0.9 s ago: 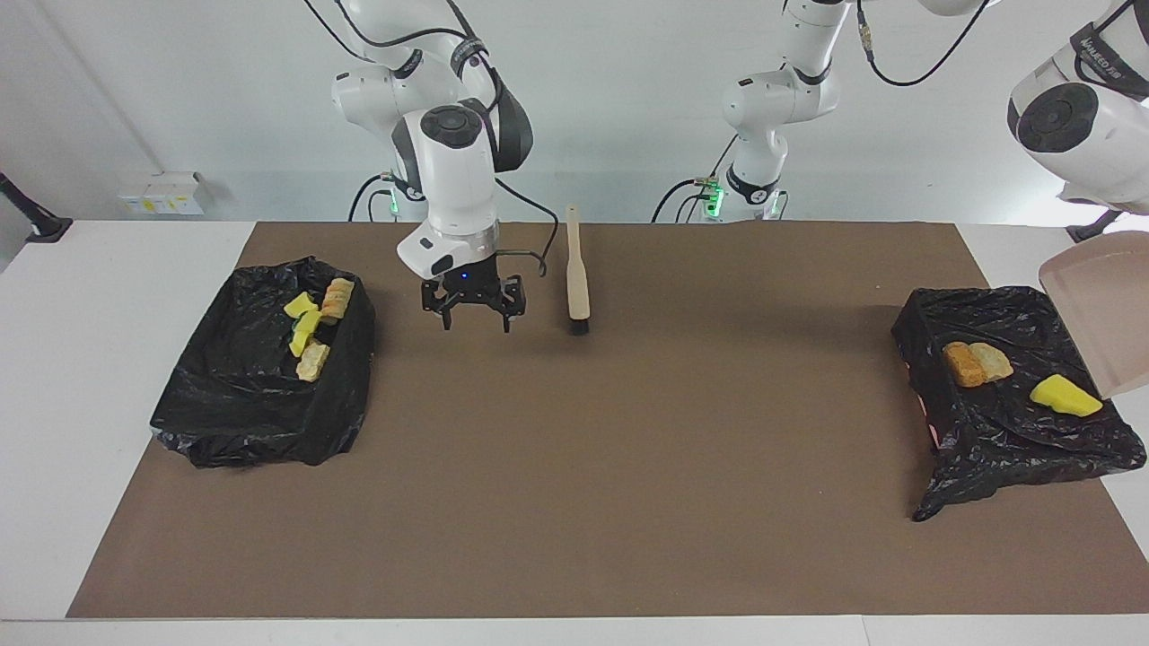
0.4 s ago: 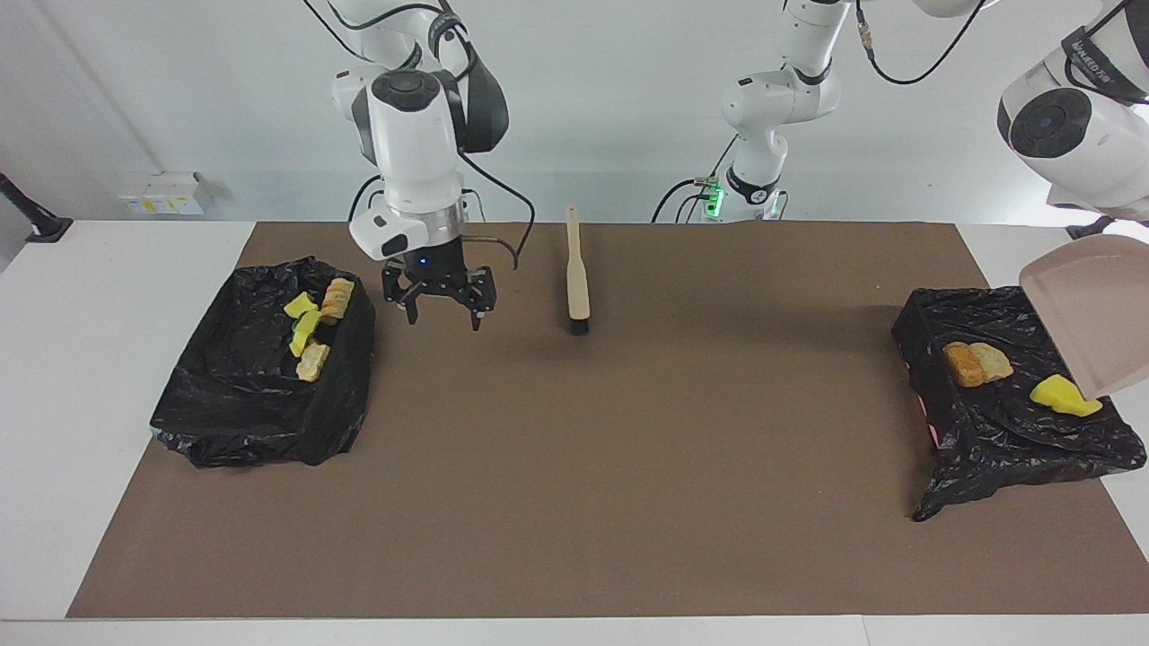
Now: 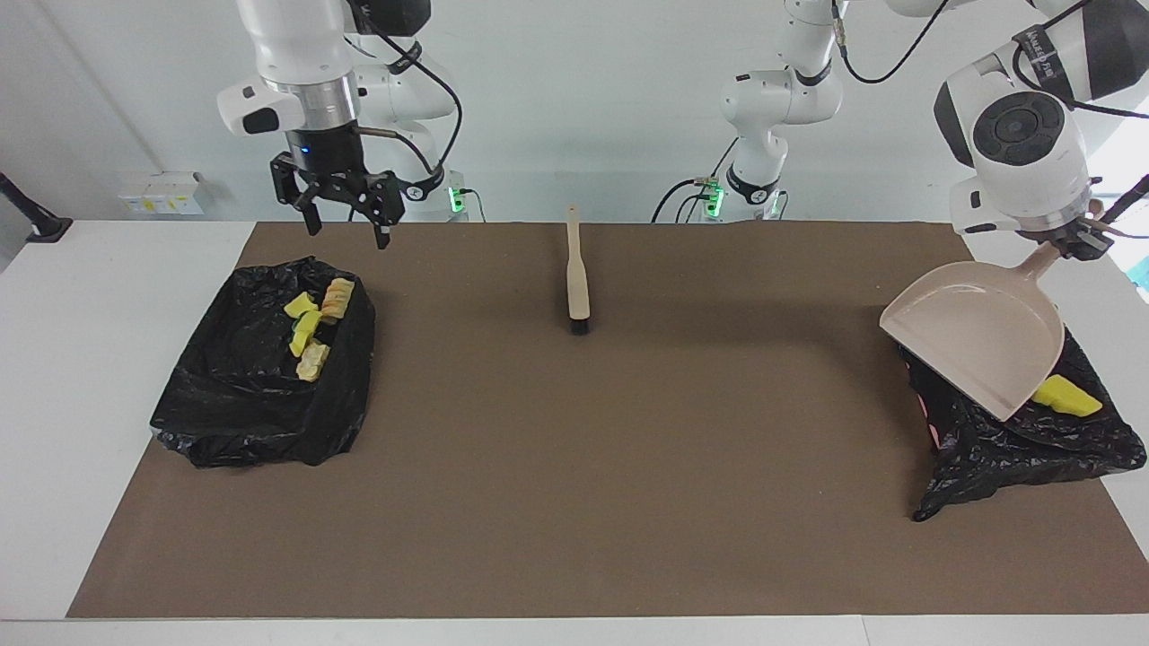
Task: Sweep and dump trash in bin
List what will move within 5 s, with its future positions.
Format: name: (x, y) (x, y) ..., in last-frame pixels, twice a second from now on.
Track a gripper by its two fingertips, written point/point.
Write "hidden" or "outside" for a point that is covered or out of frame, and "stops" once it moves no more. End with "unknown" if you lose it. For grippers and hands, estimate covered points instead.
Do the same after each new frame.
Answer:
beige dustpan: (978, 330) (888, 352) (798, 361) (693, 372) (625, 412) (598, 432) (587, 440) stops
robot's left gripper: (1053, 241)/(1074, 252) (930, 261)/(952, 267) (814, 272)/(833, 277) (696, 284)/(715, 287) (618, 326)/(636, 327) (582, 355)/(598, 355) (566, 362)/(599, 361) (613, 367)/(668, 364) (733, 371)/(792, 374) (832, 334)/(897, 343) (868, 291)/(931, 299)
robot's right gripper: (318, 233)/(381, 246) (220, 180)/(284, 190) (241, 183)/(303, 190) stops

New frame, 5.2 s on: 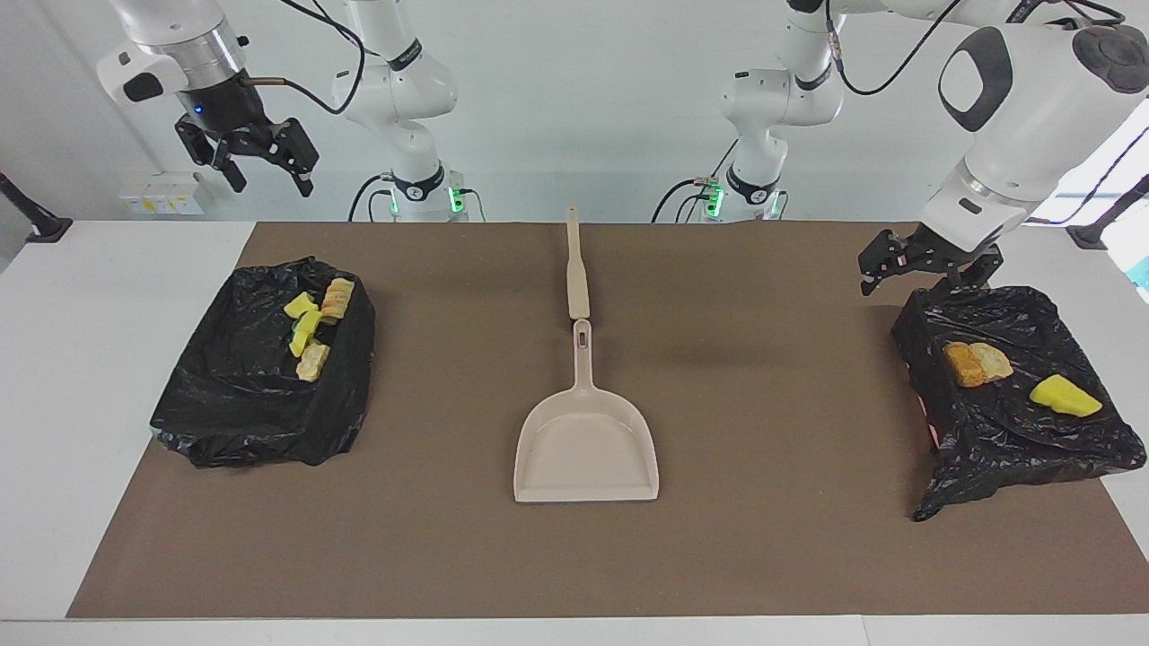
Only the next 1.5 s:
robot's left gripper: (891, 274)/(954, 282) (898, 252)/(960, 258) (889, 238)/(951, 244) (887, 238)/(949, 244)

